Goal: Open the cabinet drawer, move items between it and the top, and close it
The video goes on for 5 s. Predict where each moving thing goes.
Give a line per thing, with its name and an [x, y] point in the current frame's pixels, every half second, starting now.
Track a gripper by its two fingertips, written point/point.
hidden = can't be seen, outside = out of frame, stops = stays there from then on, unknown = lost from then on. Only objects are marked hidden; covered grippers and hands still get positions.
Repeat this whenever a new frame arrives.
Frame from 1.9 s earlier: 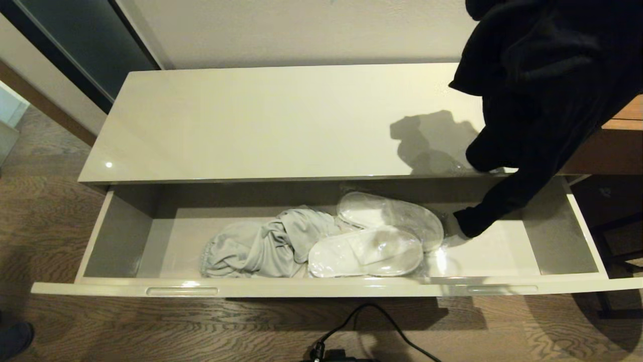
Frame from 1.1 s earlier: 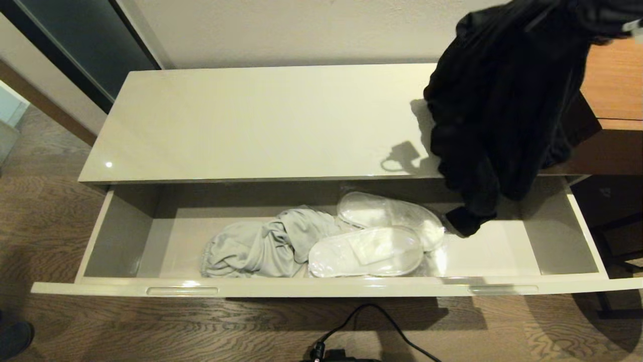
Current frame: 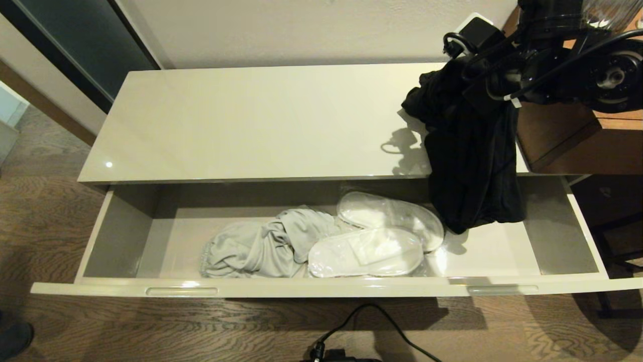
robot's right gripper: [465, 88]/[496, 61] [466, 87]/[510, 48] [482, 58]/[544, 4] [499, 47]/outside [519, 109]/[589, 49] [512, 193]/[580, 149] [483, 227]/[551, 199] [465, 227]/[526, 209] [460, 198]/[514, 179] [456, 212]/[510, 194] [443, 217]/[496, 203]

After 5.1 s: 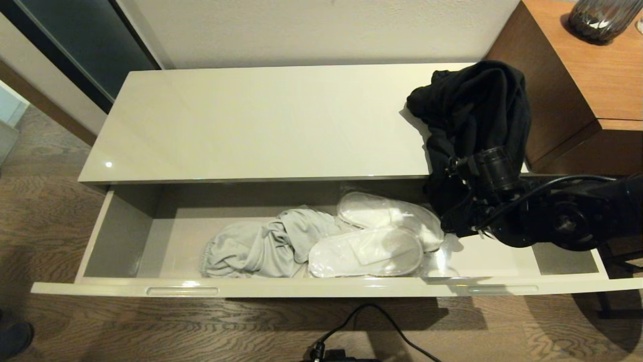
black garment: [474, 139] [475, 138] [476, 137] [476, 135] [477, 109] [479, 96] [472, 101] stops
robot's right gripper: [444, 217]/[496, 204] [442, 207]/[491, 194] [442, 194]/[487, 181] [465, 187]/[480, 183] [497, 120]/[505, 117] [516, 62]/[524, 58] [500, 74]/[508, 70] [475, 113]/[494, 102] [470, 106]/[507, 84] [477, 103]/[528, 70] [489, 139]/[546, 104]

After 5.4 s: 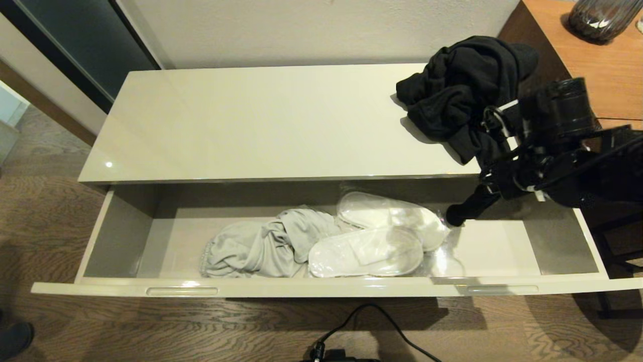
robot's right gripper: [486, 174]/[549, 150] [468, 205]/[527, 192] [459, 199]/[513, 190] [456, 190]/[505, 182] [461, 193]/[492, 187] [477, 186]/[480, 185] [486, 163]/[489, 162] [522, 43]/[526, 42] [501, 74]/[504, 72] [461, 118]/[488, 103] [466, 104]/[510, 75]

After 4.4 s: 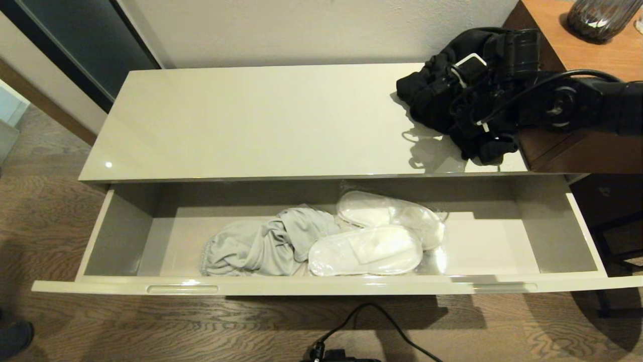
robot's right gripper: [464, 115]/[487, 101] [465, 110]/[506, 84] [470, 106]/[522, 71] [479, 109]/[538, 70] [493, 126]/[562, 79] [513, 138]/[586, 98] [531, 139]/[544, 133] [547, 149]/[550, 148] [629, 162]/[632, 162] outside outside

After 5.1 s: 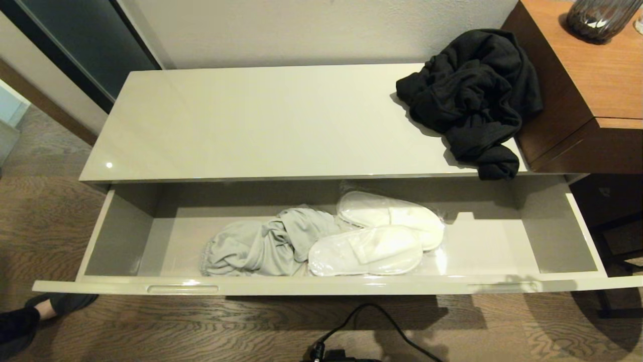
robot's left gripper: outside outside outside outside outside outside outside outside [104, 344]/[107, 344] [159, 317]/[161, 317] [177, 318]/[178, 318]
robot's right gripper: outside outside outside outside outside outside outside outside [592, 348]/[593, 348] [551, 340]/[553, 339] [518, 320]/[519, 320]

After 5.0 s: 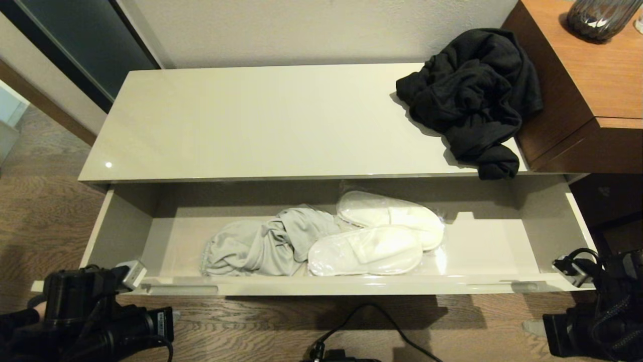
cream cabinet drawer: [340, 239] [340, 228] [339, 210] [339, 198] stops
robot's left gripper: [177, 318]/[178, 318] [181, 292]/[182, 292] [190, 254]/[192, 254] [206, 211]/[208, 211] [210, 204]/[211, 204] [211, 200]/[212, 200] [170, 215]/[172, 215] [16, 324]/[20, 324] outside outside outside
robot's right gripper: [518, 320]/[519, 320] [499, 270]/[500, 270] [489, 223]/[491, 223] [466, 195]/[467, 195] [458, 194]/[459, 194] [459, 197]/[460, 197] [512, 205]/[514, 204] outside outside outside outside

